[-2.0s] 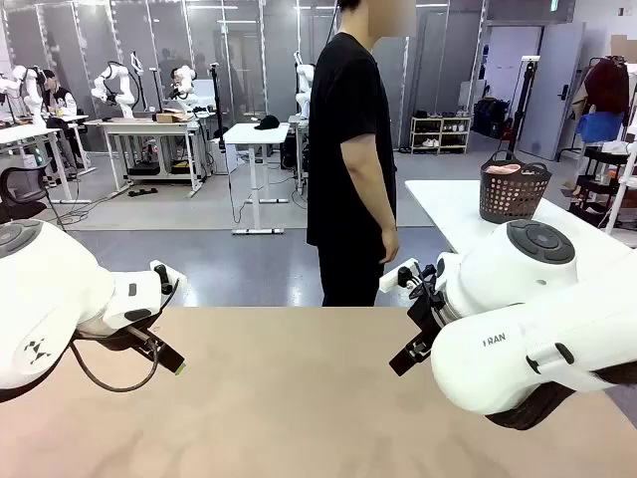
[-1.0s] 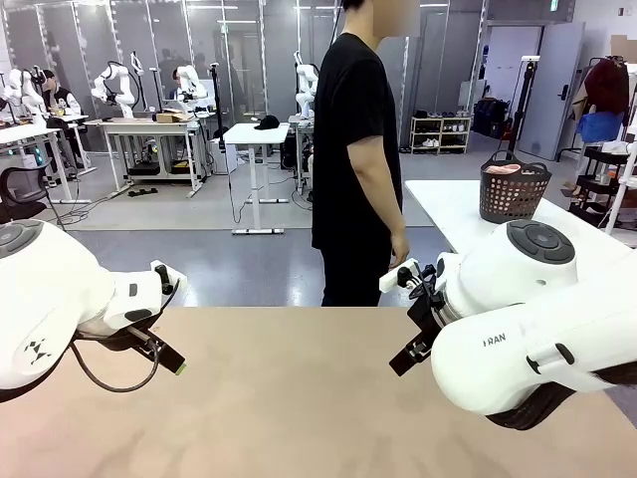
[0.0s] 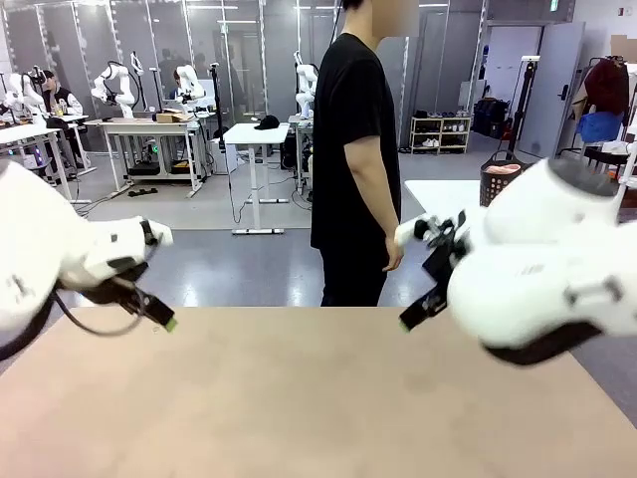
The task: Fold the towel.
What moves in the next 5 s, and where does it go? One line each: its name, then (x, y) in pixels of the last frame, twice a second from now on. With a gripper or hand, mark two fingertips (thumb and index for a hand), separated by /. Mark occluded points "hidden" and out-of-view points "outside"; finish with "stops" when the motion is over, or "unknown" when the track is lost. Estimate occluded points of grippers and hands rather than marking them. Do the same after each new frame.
black perforated basket: (514, 190) (514, 190) (514, 190) (514, 190) (514, 190) (513, 190) (485, 196) (397, 214) (340, 235) (385, 271) (409, 284)
pink towel: (510, 188) (510, 188) (510, 188) (510, 188) (510, 188) (510, 188) (483, 193) (396, 210) (339, 228) (385, 262) (405, 260)
left gripper: (173, 328)/(165, 322) (112, 262)/(94, 277) (0, 271)/(11, 290) (3, 302)/(3, 318) (3, 315)/(0, 329) stops
right gripper: (402, 328)/(409, 321) (467, 279)/(491, 285) (566, 280)/(563, 303) (573, 288)/(565, 315) (581, 292)/(571, 320) stops
hand on the left: (400, 262)/(385, 271) (399, 263)/(383, 272) (397, 264)/(381, 273) (442, 232)/(432, 242) (508, 182)/(504, 193) (518, 169)/(529, 191) (462, 177)/(477, 198) (362, 183)/(369, 206) (308, 194)/(301, 219) (347, 219)/(336, 249) (375, 216)/(367, 242)
hand on the right: outside outside outside outside (468, 147)/(474, 155) (488, 171)/(485, 188) (469, 171)/(477, 171) (408, 182)/(418, 189) (365, 197)/(377, 204) (426, 228)/(434, 242) (453, 240)/(463, 258)

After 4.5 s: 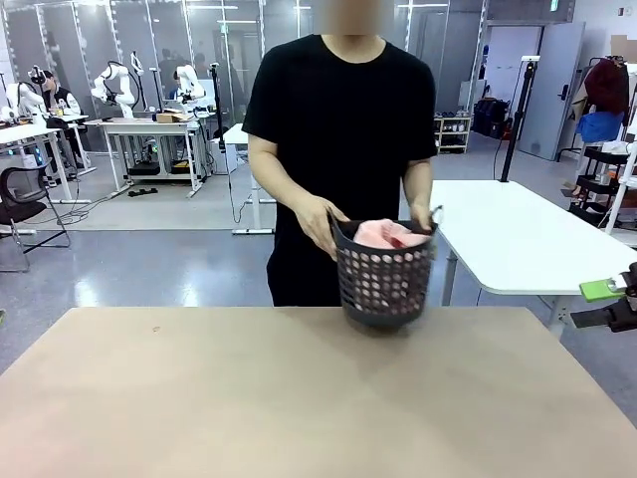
black perforated basket: (385, 271) (409, 284) (432, 296) (447, 304) (452, 305) (463, 307) stops
pink towel: (385, 262) (405, 260) (424, 258) (383, 214) (289, 169) (211, 199) (218, 245) (247, 291) (270, 328) (264, 329) (259, 330)
hand on the left: (347, 219)/(336, 249) (375, 216)/(367, 242) (402, 212)/(398, 234) (338, 179)/(341, 198) (214, 85)/(208, 92) (222, 91)/(221, 102) (260, 136)/(258, 148) (299, 183)/(294, 196) (323, 220)/(316, 234) (288, 214)/(283, 232) (253, 208)/(250, 229)
hand on the right: (426, 228)/(434, 242) (453, 240)/(463, 258) (480, 252)/(493, 274) (498, 259)/(509, 279) (502, 257)/(508, 273) (506, 256)/(510, 270) (455, 243)/(456, 257) (392, 226)/(387, 240) (338, 214)/(331, 228) (324, 217)/(322, 231) (311, 219)/(314, 234)

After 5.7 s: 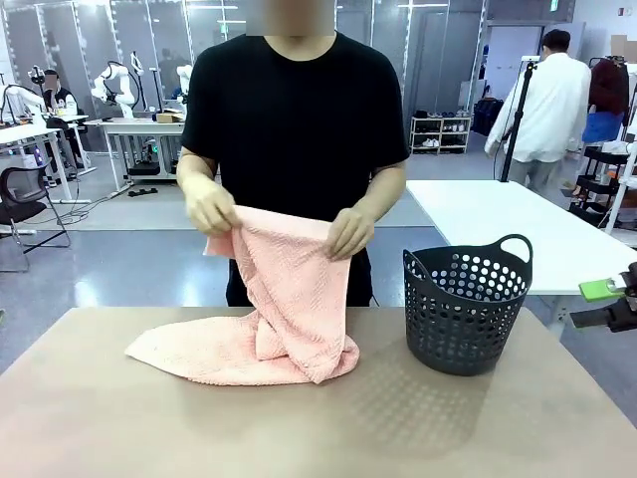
pink towel: (269, 308) (264, 307) (263, 295) (267, 286) (273, 283) (278, 281) (280, 280) stops
left gripper: (3, 315)/(0, 329) (3, 315)/(0, 329) outside outside outside (19, 184)/(33, 160) (33, 176)/(50, 150) (107, 161)/(129, 127) (170, 177)/(187, 146) (184, 201)/(196, 172) (191, 219)/(201, 190)
right gripper: (580, 292)/(571, 321) (580, 292)/(571, 321) (583, 289)/(575, 315) (580, 250)/(572, 257) (563, 194)/(554, 176) (530, 176)/(522, 146) (521, 174)/(511, 142) (467, 166)/(454, 129) (417, 170)/(403, 132) (392, 192)/(380, 158) (381, 209)/(372, 178)
hand on the left: (236, 207)/(238, 224) (189, 238)/(192, 251) (153, 222)/(160, 237) (150, 204)/(158, 222) (161, 199)/(170, 216) (166, 196)/(176, 212) (166, 193)/(176, 210) (163, 192)/(173, 209) (161, 188)/(172, 205) (161, 186)/(171, 202) (161, 184)/(169, 200)
hand on the right: (333, 224)/(326, 248) (353, 212)/(345, 229) (385, 207)/(372, 220) (408, 201)/(392, 211) (418, 201)/(402, 210) (427, 199)/(411, 209) (430, 196)/(414, 205) (430, 192)/(414, 201) (431, 188)/(415, 198) stops

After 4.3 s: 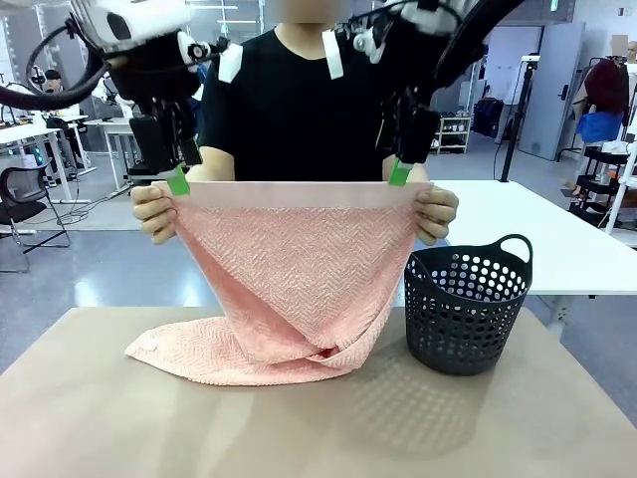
pink towel: (281, 275) (280, 275) (279, 275) (278, 275) (278, 275) (278, 275) (280, 275) (283, 275) (286, 269) (286, 262) (284, 262)
left gripper: (181, 194)/(194, 165) (188, 212)/(199, 183) (196, 229)/(204, 201) (201, 239)/(206, 220) (203, 234)/(204, 229) stops
right gripper: (396, 185)/(383, 150) (385, 202)/(376, 170) (375, 219)/(368, 190) (367, 227)/(364, 209) (366, 223)/(366, 218) stops
hand on the left: (160, 187)/(172, 203) (161, 185)/(170, 201) (162, 183)/(168, 199) (162, 181)/(166, 198) (161, 181)/(165, 198) (171, 206)/(174, 221) (199, 267)/(196, 280) (229, 301)/(226, 314) (259, 275)/(264, 289) (276, 230)/(285, 242) (271, 202)/(283, 214)
hand on the right: (431, 187)/(416, 197) (429, 186)/(415, 196) (427, 186)/(413, 196) (426, 185)/(411, 194) (425, 184)/(410, 193) (415, 205)/(402, 216) (392, 256)/(382, 271) (368, 287)/(359, 304) (353, 268)/(340, 282) (348, 230)/(334, 242) (349, 202)/(336, 214)

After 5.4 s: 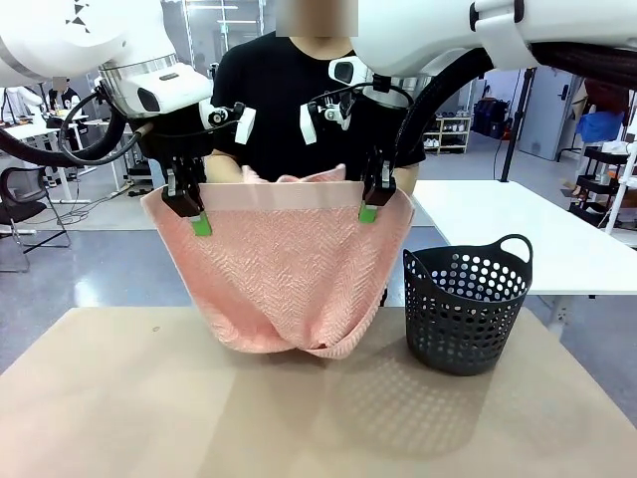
pink towel: (284, 257) (279, 230) (274, 203) (270, 187) (267, 215) (276, 221) (272, 221) (276, 241) (281, 263) (285, 255) (287, 246)
hand on the left: (257, 179)/(271, 189) (225, 115)/(236, 123) (194, 51)/(202, 58) (178, 13)/(184, 19) (227, 77)/(235, 88) (234, 82)/(242, 95) (211, 76)/(219, 91) (224, 129)/(232, 145) (253, 173)/(256, 188) (270, 136)/(266, 147) (242, 118)/(243, 132)
hand on the right: (349, 177)/(340, 189) (346, 114)/(339, 125) (343, 51)/(337, 61) (336, 23)/(329, 31) (313, 139)/(299, 138) (357, 216)/(349, 231) (380, 233)/(372, 253) (382, 256)/(377, 275) (378, 292)/(371, 312) (381, 294)/(372, 312) (389, 302)/(379, 319)

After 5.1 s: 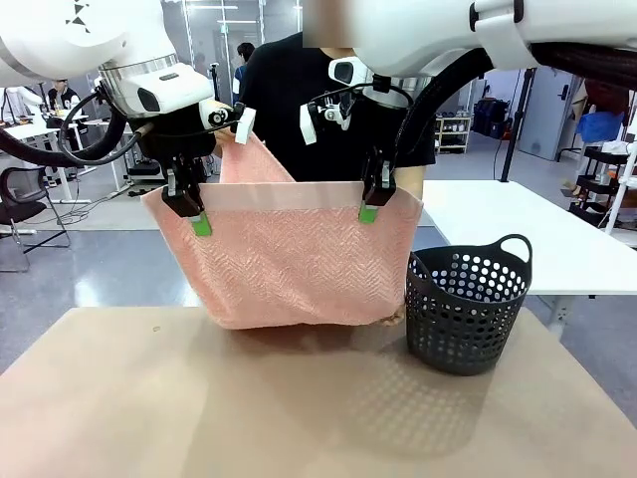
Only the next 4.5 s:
pink towel: (288, 245) (288, 259) (303, 255) (290, 263) (282, 280) (284, 282) (285, 283) (285, 283) (285, 279) (284, 275)
left gripper: (203, 235)/(204, 230) (203, 235)/(204, 230) (203, 235)/(204, 230) (203, 235)/(204, 230) (203, 235)/(204, 230) (203, 235)/(204, 230) (203, 235)/(204, 230) (203, 237)/(206, 224) (191, 214)/(197, 192) (176, 186)/(185, 153)
right gripper: (366, 222)/(366, 217) (366, 222)/(366, 217) (366, 222)/(366, 217) (366, 222)/(366, 217) (366, 222)/(366, 217) (366, 222)/(366, 217) (366, 222)/(366, 217) (366, 223)/(365, 212) (373, 202)/(369, 179) (382, 176)/(376, 141)
hand on the left: (235, 116)/(237, 131) (304, 121)/(303, 139) (276, 210)/(279, 225) (168, 159)/(169, 176) (163, 178)/(150, 220) (164, 184)/(164, 204) (165, 184)/(168, 200) (165, 185)/(170, 200) (162, 179)/(167, 194) (159, 172)/(164, 187)
hand on the right: (390, 304)/(380, 321) (315, 136)/(301, 147) (335, 121)/(326, 126) (398, 156)/(389, 162) (408, 183)/(410, 200) (401, 181)/(408, 199) (399, 179)/(407, 198) (400, 179)/(406, 197) (407, 175)/(406, 190) (416, 169)/(407, 183)

